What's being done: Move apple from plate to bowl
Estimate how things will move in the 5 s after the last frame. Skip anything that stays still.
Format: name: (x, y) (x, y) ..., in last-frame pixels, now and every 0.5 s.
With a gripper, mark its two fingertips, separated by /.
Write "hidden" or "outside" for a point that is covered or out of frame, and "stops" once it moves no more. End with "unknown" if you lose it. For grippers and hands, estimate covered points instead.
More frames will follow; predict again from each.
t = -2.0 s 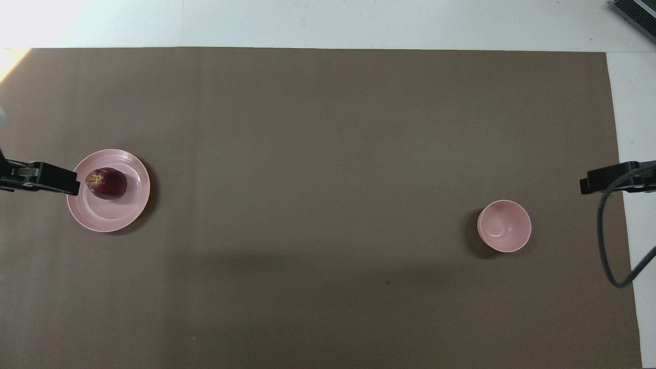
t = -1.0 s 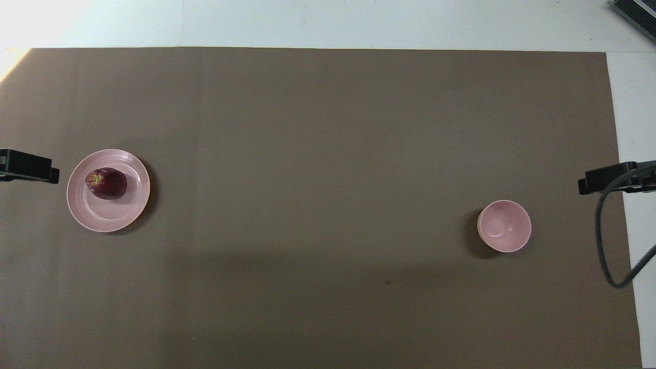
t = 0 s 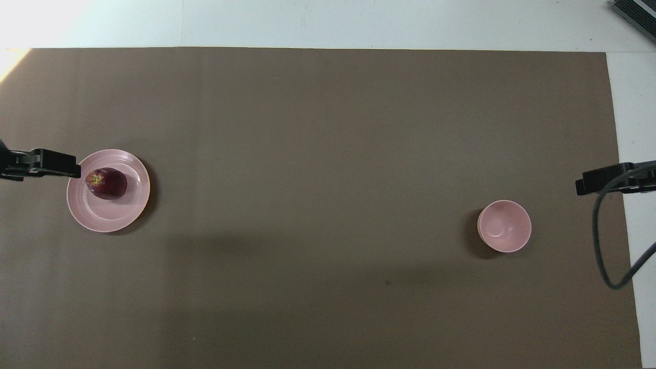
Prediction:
dark red apple: (107, 183) (107, 183) (107, 183) (109, 183) (109, 167) (156, 153) (194, 152) (203, 156) (226, 171) (262, 191) (271, 190)
robot's left gripper: (85, 164)/(35, 168) (90, 160)/(49, 167) (121, 173)/(85, 180) (127, 182)/(93, 188) (118, 169)/(91, 173) (170, 149)/(149, 155) (210, 151)/(193, 160) (238, 167)/(222, 175) (267, 185)/(249, 190) (275, 192)/(256, 196) (290, 194)/(270, 197)
robot's right gripper: (638, 186)/(580, 189) (608, 186)/(555, 194) (578, 200)/(531, 210) (537, 210)/(494, 221) (486, 222)/(445, 227) (427, 241)/(388, 219) (356, 233)/(332, 189) (317, 219)/(304, 170) (299, 200)/(291, 150) (286, 202)/(277, 153) (285, 221)/(273, 174)

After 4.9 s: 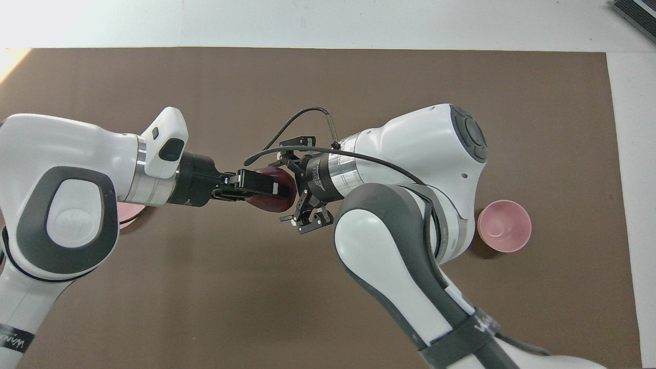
dark red apple: (271, 190) (275, 194) (275, 198) (294, 198) (309, 198) (419, 201) (502, 212) (509, 223) (506, 226) stops
robot's left gripper: (290, 193)/(270, 196) (291, 195)/(270, 199) (268, 186)/(235, 191) (200, 178)/(155, 177) (122, 179)/(71, 174) (51, 190)/outside (42, 190)/outside (17, 190)/outside (40, 191)/outside stops
robot's right gripper: (284, 220)/(272, 173) (283, 217)/(273, 179) (283, 220)/(273, 184) (319, 218)/(303, 182) (370, 207)/(342, 179) (441, 193)/(405, 182) (519, 202)/(484, 198) (525, 213)/(494, 209) (521, 222)/(492, 219) (535, 209)/(495, 204) (574, 182)/(527, 177)

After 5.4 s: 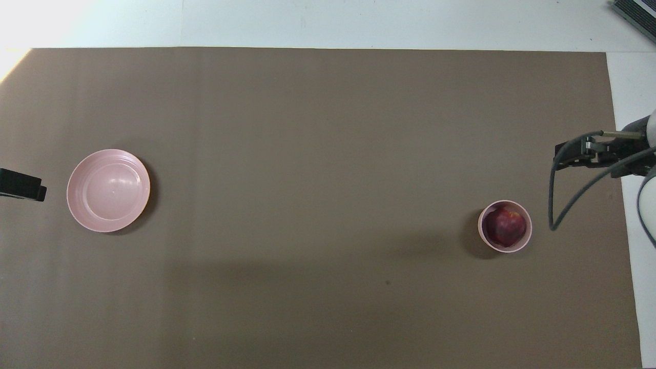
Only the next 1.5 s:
robot's right gripper: (612, 171)/(557, 164) (625, 176)/(567, 169) stops

